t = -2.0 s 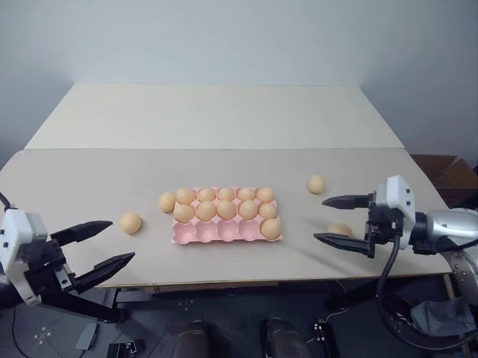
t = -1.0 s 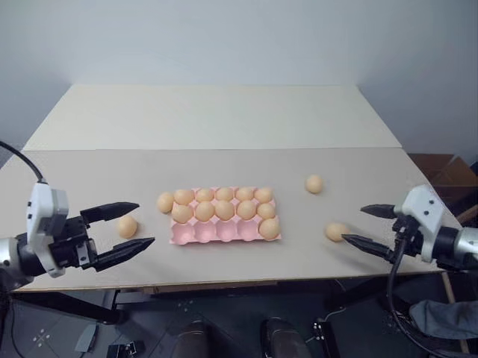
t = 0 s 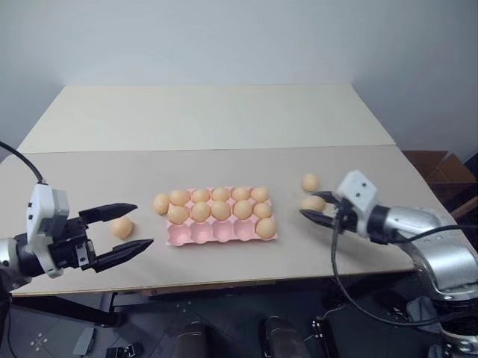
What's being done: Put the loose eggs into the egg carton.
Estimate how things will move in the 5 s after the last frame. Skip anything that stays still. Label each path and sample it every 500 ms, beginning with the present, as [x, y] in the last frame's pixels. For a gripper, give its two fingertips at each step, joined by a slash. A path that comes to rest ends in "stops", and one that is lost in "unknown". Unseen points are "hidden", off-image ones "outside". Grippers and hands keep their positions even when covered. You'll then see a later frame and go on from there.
light brown egg: [313, 205] [244, 222] [250, 227] [246, 226] [245, 226] [246, 227] [243, 227] [244, 227] stops
light brown egg: [311, 182] [315, 183] hidden [311, 183] [312, 181] [303, 181] [253, 191] [237, 213] [223, 230] stops
left gripper: [137, 206]/[154, 239] [137, 207]/[154, 240] [123, 213]/[143, 244] [115, 215]/[134, 243] [118, 211]/[138, 240] [123, 213]/[142, 242] [122, 215]/[142, 245] [119, 216]/[139, 245] [110, 218]/[131, 247] [101, 220]/[129, 235] [103, 221]/[134, 224]
right gripper: [311, 194]/[300, 210] [242, 209]/[232, 230] [287, 183]/[270, 213] [350, 195]/[330, 220] [340, 179]/[317, 193] [311, 176]/[291, 185] [267, 180]/[247, 193] [285, 182]/[266, 202] [315, 187]/[298, 212] [319, 190]/[303, 215] [322, 192]/[308, 217]

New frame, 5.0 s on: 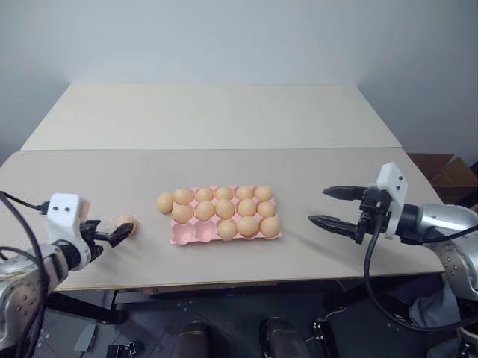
light brown egg: [127, 226] [121, 223] [168, 216] [199, 220] [202, 227] [206, 230] stops
left gripper: [103, 221]/[134, 224] [109, 220]/[132, 222] [161, 210]/[178, 223] [173, 208]/[190, 226] [143, 208]/[162, 233] [102, 222]/[125, 248] [121, 205]/[145, 226] [153, 188]/[169, 209] [162, 188]/[175, 207] [161, 193]/[173, 207] [161, 198]/[176, 219]
right gripper: [322, 192]/[308, 217] [321, 190]/[306, 216] [319, 190]/[304, 216] [318, 192]/[302, 218] [319, 191]/[303, 217] [318, 192]/[304, 220] [317, 189]/[303, 217] [314, 192]/[298, 220] [313, 191]/[297, 220] [312, 186]/[296, 216] [306, 192]/[290, 222]

